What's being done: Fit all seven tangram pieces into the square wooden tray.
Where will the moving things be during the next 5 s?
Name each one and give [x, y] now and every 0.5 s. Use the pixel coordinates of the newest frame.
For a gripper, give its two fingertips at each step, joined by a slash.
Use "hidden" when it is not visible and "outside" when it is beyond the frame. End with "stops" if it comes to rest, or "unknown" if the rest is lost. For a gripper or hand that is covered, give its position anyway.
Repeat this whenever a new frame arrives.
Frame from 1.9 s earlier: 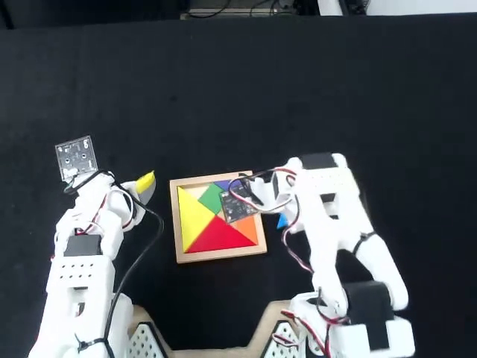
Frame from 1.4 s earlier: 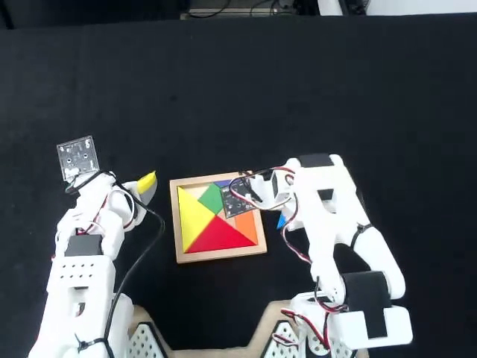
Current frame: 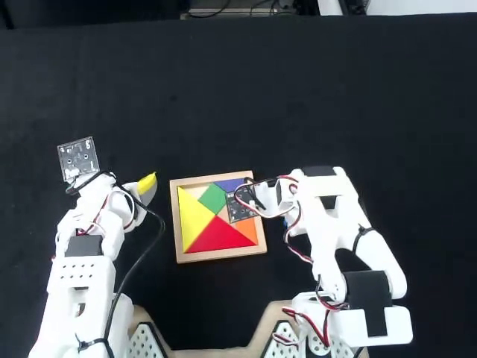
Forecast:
small blue triangle: hidden [298, 213] [299, 213] hidden hidden hidden [219, 200] [219, 200] [219, 200] hidden hidden
left gripper: [156, 172]/[157, 181] [156, 172]/[157, 181] [156, 172]/[157, 181] [154, 172]/[156, 181] [139, 173]/[143, 183] [134, 171]/[138, 183] [133, 172]/[137, 183] [155, 186]/[156, 195] [194, 212]/[190, 219] [226, 236]/[222, 240] [224, 223]/[219, 227]
right gripper: [293, 223]/[291, 209] [301, 219]/[300, 207] [302, 219]/[300, 207] [266, 200]/[263, 189] [231, 194]/[226, 183] [223, 197]/[218, 186] [219, 194]/[211, 179] [256, 170]/[258, 156] [302, 165]/[314, 156] [320, 196]/[330, 194] [323, 197]/[332, 195]

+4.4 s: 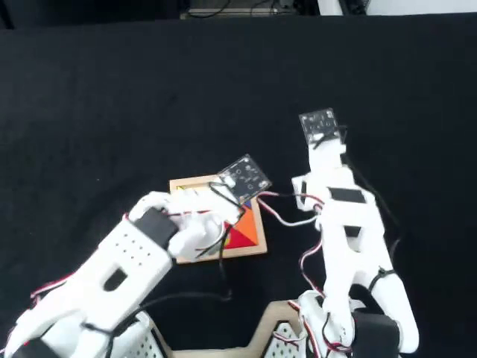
left gripper: [227, 239]/[222, 243] [224, 225]/[220, 230] [222, 212]/[218, 216] [220, 199]/[214, 205] [224, 219]/[217, 225] [226, 216]/[217, 221] [225, 204]/[214, 206] [225, 201]/[213, 201] [222, 199]/[209, 199] [217, 197]/[205, 196] [220, 188]/[204, 188]

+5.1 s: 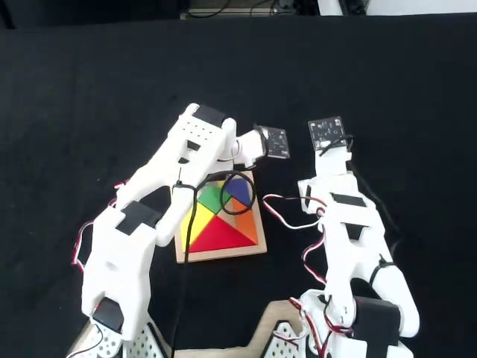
left gripper: [221, 186]/[204, 186] [223, 188]/[204, 189] [207, 180]/[193, 182] [191, 172]/[182, 175] [194, 175]/[186, 179] [187, 169]/[178, 173] [189, 212]/[181, 215] [195, 267]/[188, 270] [193, 276]/[186, 278] [190, 272]/[183, 274] [191, 263]/[184, 265]
right gripper: [324, 201]/[332, 199] [324, 201]/[332, 199] [323, 201]/[331, 199] [322, 201]/[330, 199] [322, 201]/[330, 199] [322, 201]/[330, 199] [319, 201]/[327, 199] [315, 201]/[323, 198] [315, 201]/[323, 198] [322, 199]/[330, 198] [325, 198]/[333, 197]

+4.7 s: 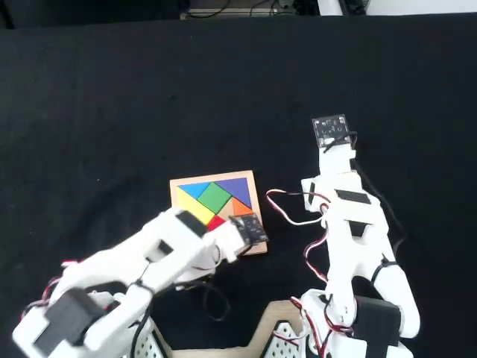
small blue triangle: [194, 189] [200, 182] [207, 175] [206, 176] [203, 178] [197, 181] stops
square wooden tray with tangram pieces: [217, 216] [219, 211] [221, 207] [221, 207] [219, 207] [217, 209] stops
left gripper: [189, 271]/[183, 274] [192, 257]/[185, 260] [195, 243]/[188, 246] [148, 181]/[146, 188] [177, 181]/[176, 188] [177, 192]/[175, 198] [164, 175]/[161, 181] [108, 147]/[103, 151] [58, 168]/[50, 169] [67, 227]/[59, 227] [62, 258]/[53, 259]
right gripper: [327, 198]/[335, 197] [323, 198]/[332, 197] [320, 198]/[328, 196] [281, 169]/[288, 166] [275, 173]/[282, 171] [268, 172]/[276, 170] [294, 154]/[301, 152] [337, 137]/[345, 135] [347, 171]/[355, 169] [360, 217]/[370, 215] [364, 244]/[373, 243]

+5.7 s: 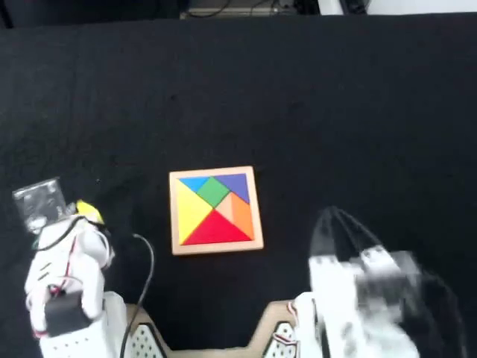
left gripper: [81, 201]/[75, 204] [104, 242]/[99, 244] stops
right gripper: [326, 209]/[333, 207] [315, 239]/[321, 237] [319, 241]/[326, 240] stops

